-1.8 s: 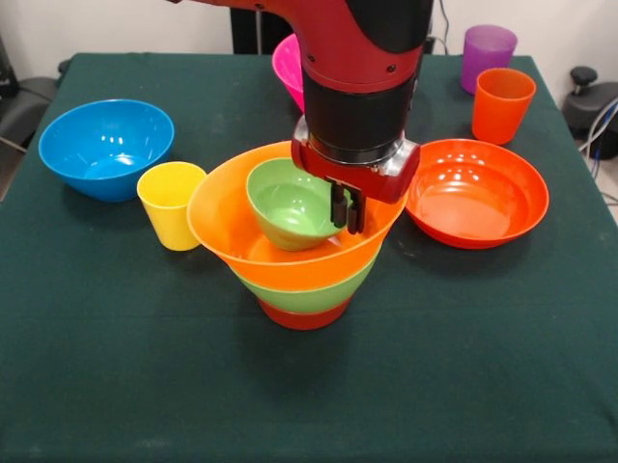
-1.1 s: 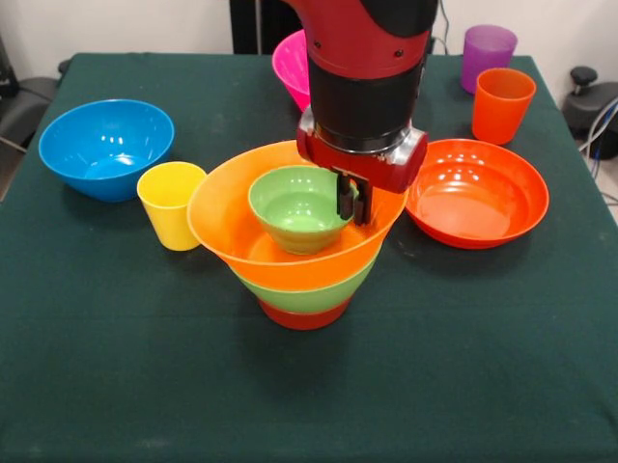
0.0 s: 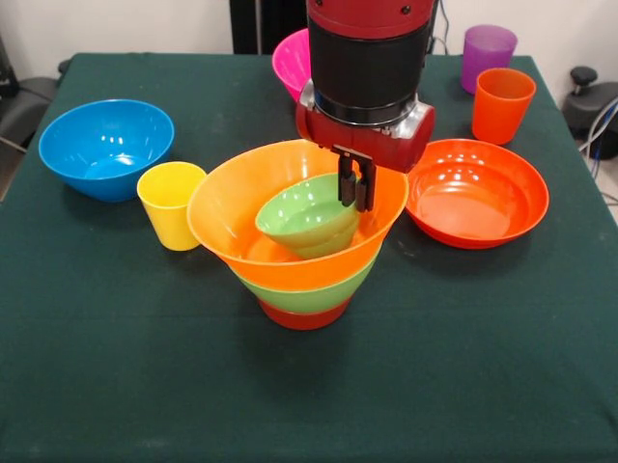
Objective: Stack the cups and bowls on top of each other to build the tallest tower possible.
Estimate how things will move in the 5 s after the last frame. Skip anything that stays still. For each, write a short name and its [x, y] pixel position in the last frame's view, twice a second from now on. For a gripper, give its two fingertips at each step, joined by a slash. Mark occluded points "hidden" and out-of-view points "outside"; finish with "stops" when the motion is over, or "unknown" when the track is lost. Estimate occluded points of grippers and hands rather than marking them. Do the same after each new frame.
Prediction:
robot gripper: [347, 204]/[364, 209] [347, 216]/[363, 222] [347, 216]/[363, 222] [347, 216]/[363, 222] [347, 214]/[363, 220] [347, 213]/[363, 219] [347, 213]/[363, 219] [335, 209]/[375, 224] [328, 206]/[382, 227] [328, 198]/[383, 218] [326, 149]/[384, 168]

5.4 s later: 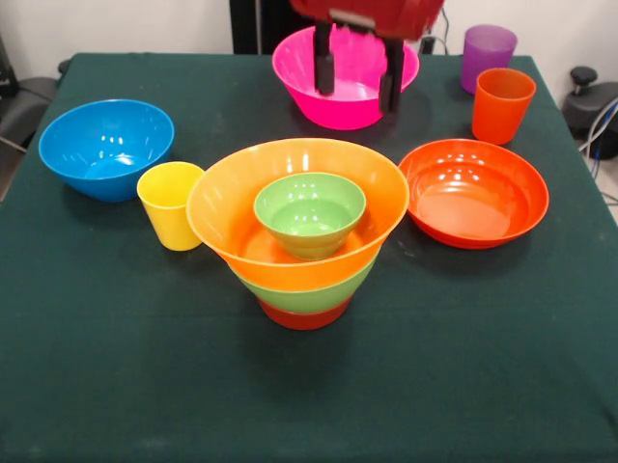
robot gripper: [324, 93]/[388, 112] [310, 29]/[377, 45] outside outside outside [123, 0]/[167, 20] [121, 21]/[166, 42] [118, 60]/[163, 80] [134, 98]/[179, 116] [146, 124]/[194, 136] [141, 138]/[193, 144]

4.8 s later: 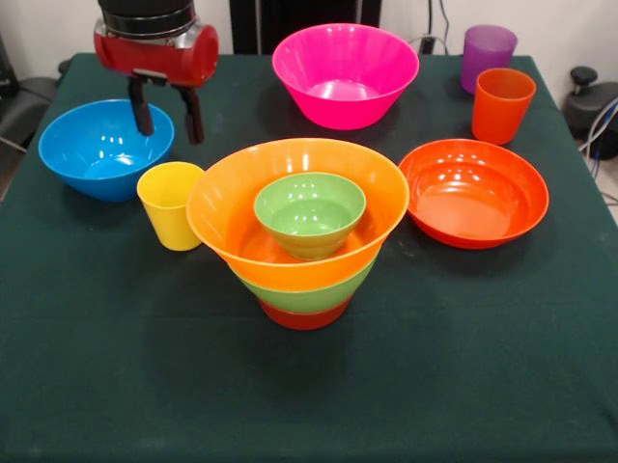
small green bowl: [310, 215] [310, 215] [310, 215] [310, 215] [302, 212] [294, 211] stops
robot gripper: [146, 134]/[196, 142] [143, 141]/[196, 145] [148, 146]/[203, 148] [168, 161]/[221, 162] [181, 178]/[231, 178] [164, 154]/[216, 154] [144, 85]/[199, 87] [143, 66]/[199, 67] [144, 67]/[200, 68] [135, 65]/[189, 66] [110, 67]/[162, 68]

